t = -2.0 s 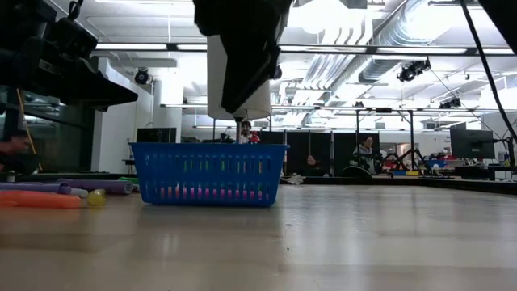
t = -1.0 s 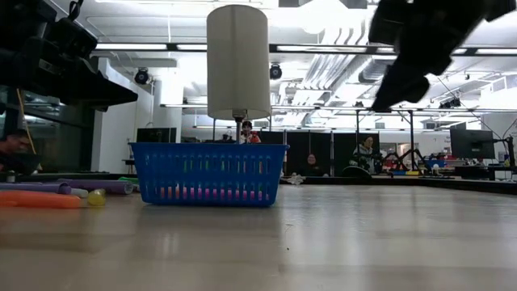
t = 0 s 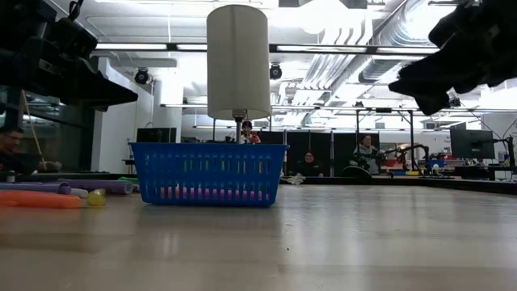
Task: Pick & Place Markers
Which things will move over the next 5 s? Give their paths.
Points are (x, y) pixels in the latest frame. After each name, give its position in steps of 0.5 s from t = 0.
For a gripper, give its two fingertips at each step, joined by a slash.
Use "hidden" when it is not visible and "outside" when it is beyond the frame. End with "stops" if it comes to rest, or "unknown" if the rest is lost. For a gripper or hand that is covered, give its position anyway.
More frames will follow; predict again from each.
robot's left gripper: (135, 99)/(131, 97) (135, 99)/(131, 97) (135, 99)/(131, 97) (135, 99)/(131, 97) (135, 99)/(131, 97) (135, 99)/(131, 97) (137, 97)/(133, 97) (134, 92)/(130, 90) (139, 80)/(138, 75) (139, 82)/(139, 72) (139, 86)/(137, 75)
robot's right gripper: (397, 75)/(389, 85) (414, 67)/(403, 77) (421, 65)/(409, 74) stops

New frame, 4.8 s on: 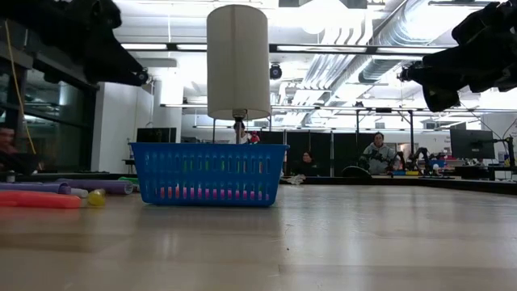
purple marker: (95, 187) (95, 187) (95, 187) (95, 187) (95, 187) (95, 187) (95, 187) (92, 187) (98, 171) (104, 156) (132, 144)
robot's left gripper: (142, 83)/(142, 72) (124, 101)/(120, 95) (106, 134)/(97, 125) (108, 157)/(91, 153) (113, 165)/(91, 166) (116, 179)/(93, 181) (106, 196)/(80, 200) (97, 200)/(82, 203) (96, 201)/(90, 202) (114, 174)/(108, 174) (166, 118)/(163, 118)

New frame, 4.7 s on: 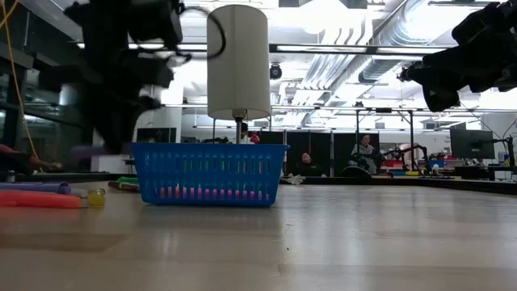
purple marker: (107, 150) (150, 141) (193, 132) (236, 124) (236, 144) hidden hidden hidden hidden hidden hidden
robot's left gripper: (126, 154)/(122, 154) (185, 109)/(183, 110) (220, 113)/(219, 114) (243, 126)/(243, 127) (242, 148)/(241, 150) (242, 149)/(241, 151) (241, 149)/(240, 152) (230, 141)/(229, 142) (199, 133)/(198, 131) (129, 128)/(126, 124) (23, 142)/(11, 139)

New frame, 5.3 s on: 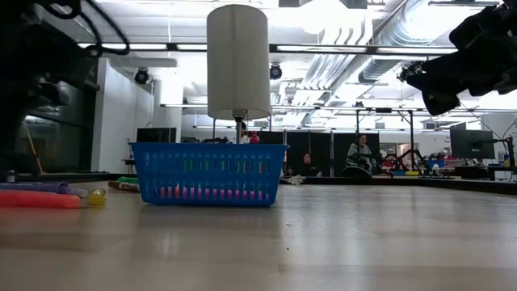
purple marker: (29, 188) (29, 188) (29, 188) (29, 188) (28, 188) (25, 188) (25, 188) (26, 187) (39, 154) (83, 128) (156, 113)
robot's left gripper: outside outside (9, 186)/outside (7, 198)/outside (2, 203)/outside outside outside outside (16, 164)/(7, 164) (80, 134)/(76, 133) (157, 118)/(155, 118)

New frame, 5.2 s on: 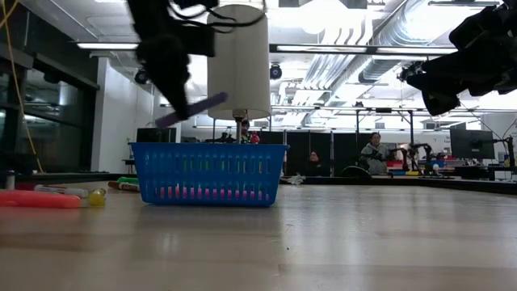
purple marker: (191, 110) (235, 129) (237, 143) hidden hidden hidden hidden hidden hidden hidden hidden
robot's left gripper: (188, 119)/(187, 119) (229, 135)/(229, 136) (225, 155)/(225, 157) (223, 158)/(223, 161) (219, 157)/(218, 160) (210, 137)/(209, 140) (154, 154)/(146, 156) (151, 159)/(141, 161) (146, 169)/(134, 172) (147, 177)/(135, 180) (145, 188)/(133, 190)

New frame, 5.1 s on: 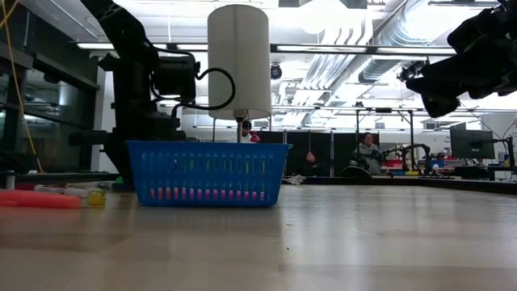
green marker: (141, 182) (136, 182) (134, 179) (148, 164) (169, 140) (190, 133) (215, 129) (229, 141) (229, 141) hidden hidden
robot's left gripper: (145, 188)/(133, 191) (138, 189)/(133, 190) (139, 188)/(134, 189) (153, 164)/(149, 165) (174, 142)/(172, 143) (201, 129)/(200, 131) (229, 125)/(229, 126) (237, 139)/(237, 141) (237, 141)/(237, 144) (237, 142)/(237, 146) (229, 146)/(228, 149)

